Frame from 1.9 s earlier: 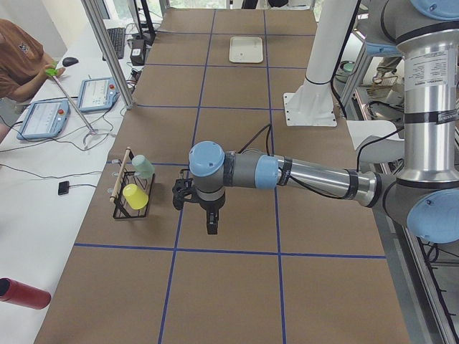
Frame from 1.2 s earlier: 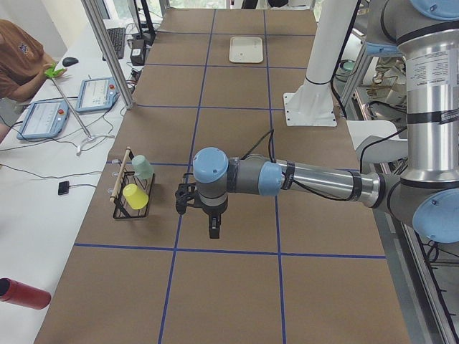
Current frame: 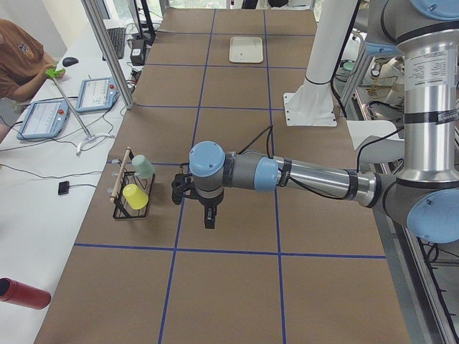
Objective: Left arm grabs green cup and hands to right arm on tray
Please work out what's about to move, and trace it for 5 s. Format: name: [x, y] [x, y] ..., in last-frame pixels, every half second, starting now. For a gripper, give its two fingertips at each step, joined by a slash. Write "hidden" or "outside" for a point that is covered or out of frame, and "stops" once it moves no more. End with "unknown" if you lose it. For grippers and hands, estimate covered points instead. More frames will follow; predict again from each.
pale green cup: [143, 167] [143, 167] [143, 167] [143, 167] [143, 167] [143, 167] [143, 167] [143, 167] [143, 167] [144, 165] [144, 152]
robot's left gripper: [211, 223]/[213, 198] [207, 217]/[210, 193] [193, 190]/[196, 168] [173, 166]/[177, 148] [157, 167]/[163, 151] [150, 168]/[157, 152] [145, 168]/[151, 153] [139, 169]/[145, 154] [138, 171]/[144, 157] [139, 170]/[143, 159] [134, 165]/[138, 154]
robot's right gripper: [232, 8]/[231, 2] [231, 8]/[229, 3] [231, 11]/[229, 6] [232, 16]/[228, 10] stops

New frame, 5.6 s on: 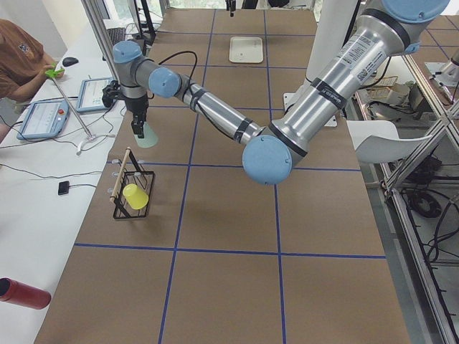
pale green cup: [145, 135] [162, 115] [179, 95] [194, 72] [209, 49] [219, 32] [219, 27] [226, 21] [229, 18] stops
robot's left gripper: [141, 138]/[144, 127] [170, 108]/[168, 96] [203, 77]/[197, 65] [215, 60]/[208, 48] [220, 46]/[212, 34] [222, 41]/[212, 31] [224, 36]/[213, 27] [231, 31]/[220, 22] [236, 29]/[224, 21] stops
robot's right gripper: [231, 19]/[227, 14] [227, 20]/[224, 15] [220, 27]/[217, 23] [217, 30]/[216, 31] [217, 24]/[218, 31] [219, 18]/[222, 30] [225, 21]/[229, 36] [225, 22]/[228, 38] [226, 21]/[229, 38] [230, 22]/[232, 36] [232, 24]/[233, 33]

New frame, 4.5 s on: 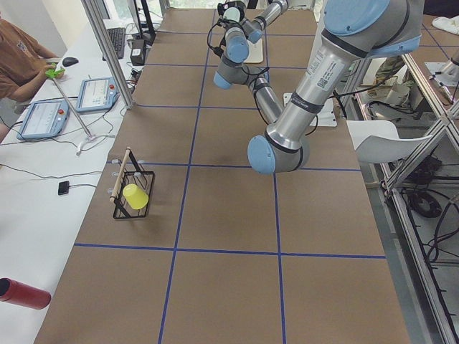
pale green cup: [232, 16] [232, 17] [232, 19] [231, 20] [229, 28] [226, 40] [224, 39] [229, 39] [235, 39] [240, 39] [244, 42]
robot's left gripper: [236, 26]/[225, 18] [237, 27]/[225, 20] [238, 29]/[226, 21] [239, 31]/[223, 20] [225, 48]/[210, 33] [206, 70]/[193, 51] [191, 91]/[180, 72] [185, 100]/[174, 82] stops
robot's right gripper: [230, 23]/[232, 36] [232, 24]/[233, 33] [233, 28]/[233, 29] [233, 28]/[233, 29] [229, 34]/[229, 35] [227, 47]/[227, 47] [224, 41]/[224, 41] [228, 39]/[228, 38] [238, 37]/[238, 37] [242, 40]/[242, 39] [244, 41]/[244, 41]

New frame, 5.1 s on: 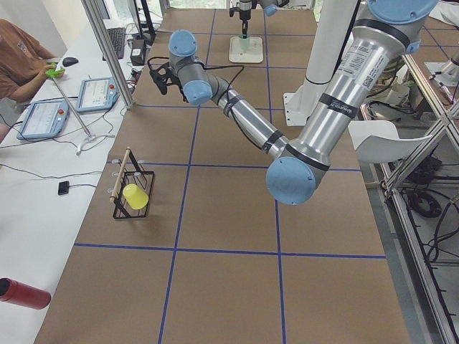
robot's left gripper: [185, 100]/[174, 81] [185, 99]/[174, 81] [182, 103]/[171, 84] [173, 141]/[168, 119] [176, 198]/[181, 175] [193, 231]/[202, 207] [200, 235]/[209, 211] [202, 232]/[210, 208] [202, 229]/[209, 205] [201, 228]/[208, 204] [200, 225]/[208, 201]
robot's right gripper: [244, 42]/[244, 41] [245, 42]/[245, 42] [243, 39]/[244, 35] [235, 24]/[236, 20] [231, 14]/[231, 9] [228, 10]/[227, 4] [227, 13]/[226, 7] stops

